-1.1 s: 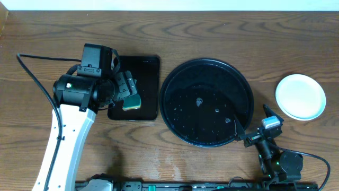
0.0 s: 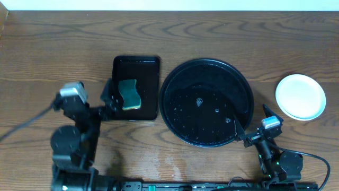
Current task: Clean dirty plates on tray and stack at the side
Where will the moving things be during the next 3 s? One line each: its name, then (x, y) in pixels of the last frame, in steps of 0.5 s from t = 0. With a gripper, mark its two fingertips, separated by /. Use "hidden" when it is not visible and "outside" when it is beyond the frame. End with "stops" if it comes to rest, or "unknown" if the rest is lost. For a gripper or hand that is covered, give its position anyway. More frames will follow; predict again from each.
robot's left gripper: (86, 77)/(115, 76) (95, 99)/(121, 101) (101, 105)/(125, 105) stops

